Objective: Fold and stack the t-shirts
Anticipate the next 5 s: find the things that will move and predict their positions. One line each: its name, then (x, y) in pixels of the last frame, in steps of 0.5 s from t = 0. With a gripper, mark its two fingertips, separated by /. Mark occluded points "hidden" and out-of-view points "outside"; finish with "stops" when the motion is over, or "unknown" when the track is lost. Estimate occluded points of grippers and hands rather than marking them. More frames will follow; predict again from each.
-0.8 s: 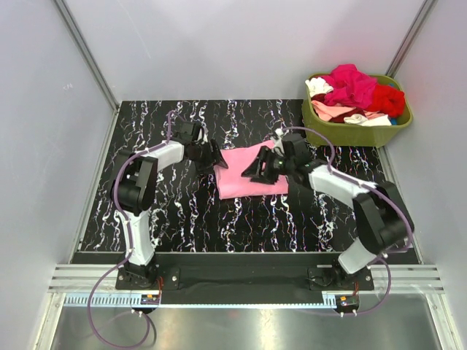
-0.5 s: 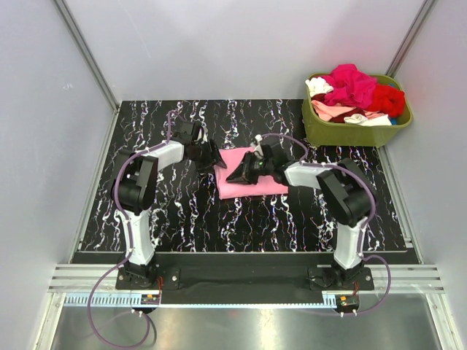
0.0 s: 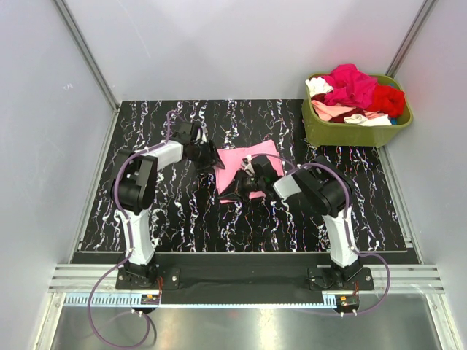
folded pink t-shirt: (251, 172) (251, 172) (251, 172) (250, 170) (202, 149) (161, 129) (142, 116) (139, 117) stops
robot's left gripper: (214, 171)/(224, 167) (206, 172)/(220, 166) (212, 175)/(223, 171) (219, 169)/(219, 169) (173, 135)/(173, 135) (133, 122)/(133, 122) (121, 100)/(121, 100) (89, 108)/(110, 103) (127, 101)/(150, 92) (185, 143)/(203, 134) (177, 125)/(191, 115)
robot's right gripper: (219, 197)/(220, 197) (226, 143)/(233, 150) (255, 188)/(263, 195) (267, 204)/(274, 208) (265, 206)/(273, 211) (264, 205)/(271, 209) (265, 203)/(272, 209) (265, 203)/(271, 209) (265, 203)/(272, 210) (265, 201)/(275, 209) (265, 200)/(277, 211)

